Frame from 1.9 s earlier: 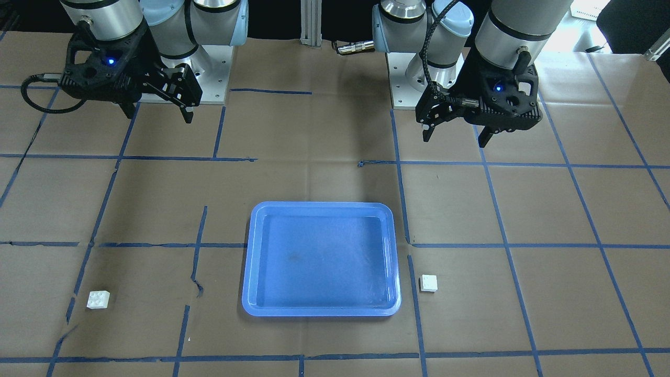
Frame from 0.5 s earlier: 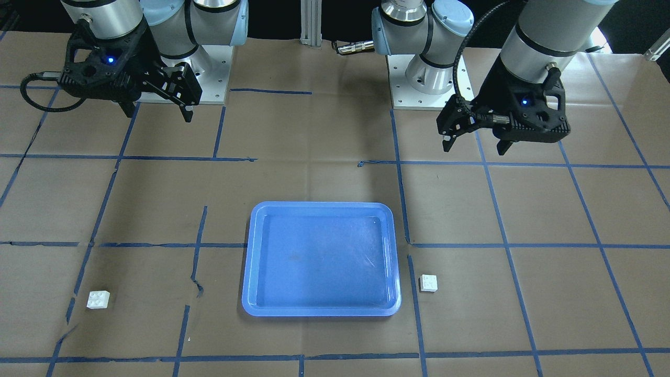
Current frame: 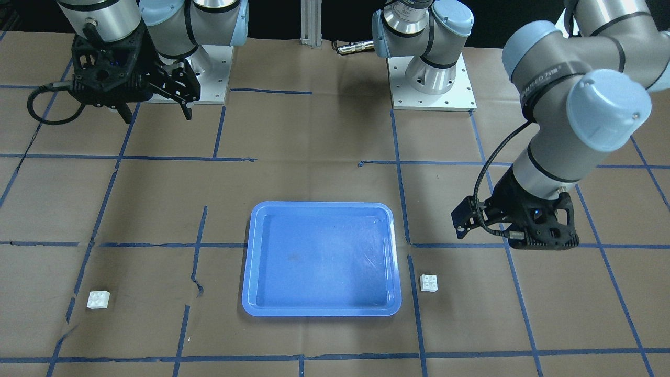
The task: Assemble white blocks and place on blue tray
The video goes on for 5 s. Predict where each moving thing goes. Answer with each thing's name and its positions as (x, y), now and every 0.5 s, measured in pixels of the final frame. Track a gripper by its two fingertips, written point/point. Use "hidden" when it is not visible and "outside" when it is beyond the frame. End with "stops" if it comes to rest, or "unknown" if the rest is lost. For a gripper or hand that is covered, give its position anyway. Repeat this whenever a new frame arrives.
small white block: (428, 283) (428, 283) (428, 283) (426, 282) (417, 279) (408, 276) (386, 267) (351, 251) (331, 243) stops
robot's left gripper: (506, 233)/(460, 232) (477, 275)/(436, 273) (455, 282)/(418, 279) (449, 284)/(418, 280) (442, 286)/(428, 284) (419, 276)/(403, 270) (359, 259)/(351, 247) (334, 251)/(333, 237) (332, 253)/(331, 240) (331, 258)/(331, 239) (333, 265)/(331, 229)
robot's right gripper: (187, 117)/(133, 121) (176, 119)/(127, 143) (129, 138)/(98, 179) (50, 192)/(30, 242) (29, 231)/(12, 284) (49, 267)/(33, 316) (71, 283)/(60, 328) (92, 276)/(83, 319) (102, 273)/(94, 314) (100, 278)/(92, 317) (102, 286)/(97, 310)

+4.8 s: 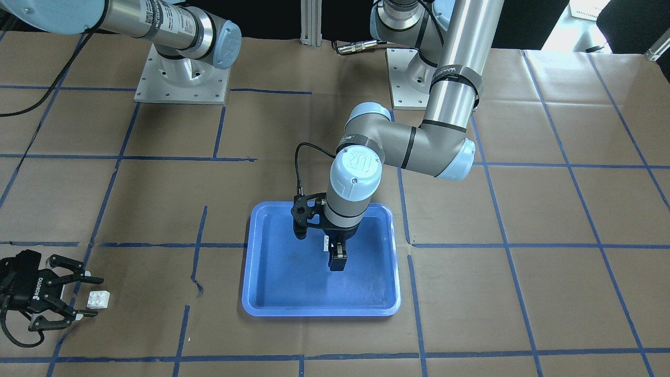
small white block: (98, 299) (92, 298) (86, 297) (141, 276) (199, 254) (252, 236) (281, 236) (307, 237) (312, 237) (313, 241) (313, 245)
robot's left gripper: (332, 263)/(331, 232) (343, 253)/(340, 215) (385, 202)/(374, 160) (429, 152)/(402, 114) (463, 132)/(416, 110) (479, 122)/(425, 118) (478, 120)/(426, 121) (485, 118)/(435, 119) stops
robot's right gripper: (101, 282)/(95, 314) (100, 291)/(97, 308) (91, 290)/(87, 306) (102, 269)/(99, 286) (182, 234)/(180, 250) (259, 227)/(257, 242) (300, 224)/(298, 238) (312, 230)/(310, 243) (316, 230)/(314, 243) (317, 235)/(315, 248) (318, 238)/(316, 251)

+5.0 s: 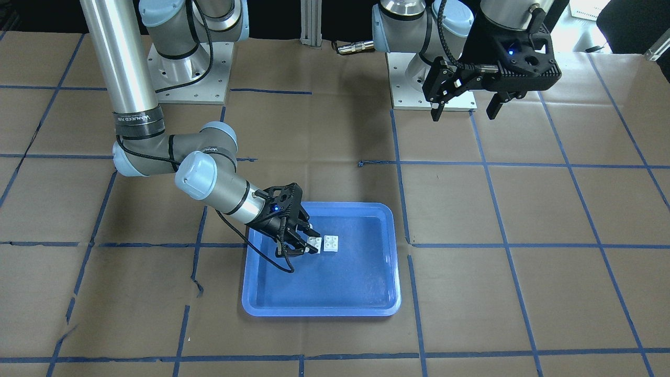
robot's right gripper: (318, 238)/(316, 251) (318, 238)/(316, 251) (322, 237)/(320, 250) (322, 237)/(320, 250) (322, 236)/(320, 249) (322, 236)/(321, 249) (323, 233)/(320, 251) (322, 226)/(317, 257) (320, 228)/(311, 264) (318, 224)/(308, 261) (300, 223)/(286, 261)

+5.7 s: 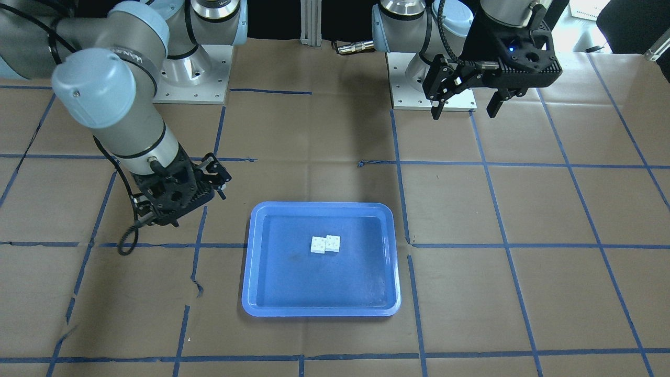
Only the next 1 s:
robot's right gripper: (222, 197)/(180, 221) (178, 142)/(126, 144) (175, 116)/(121, 112)

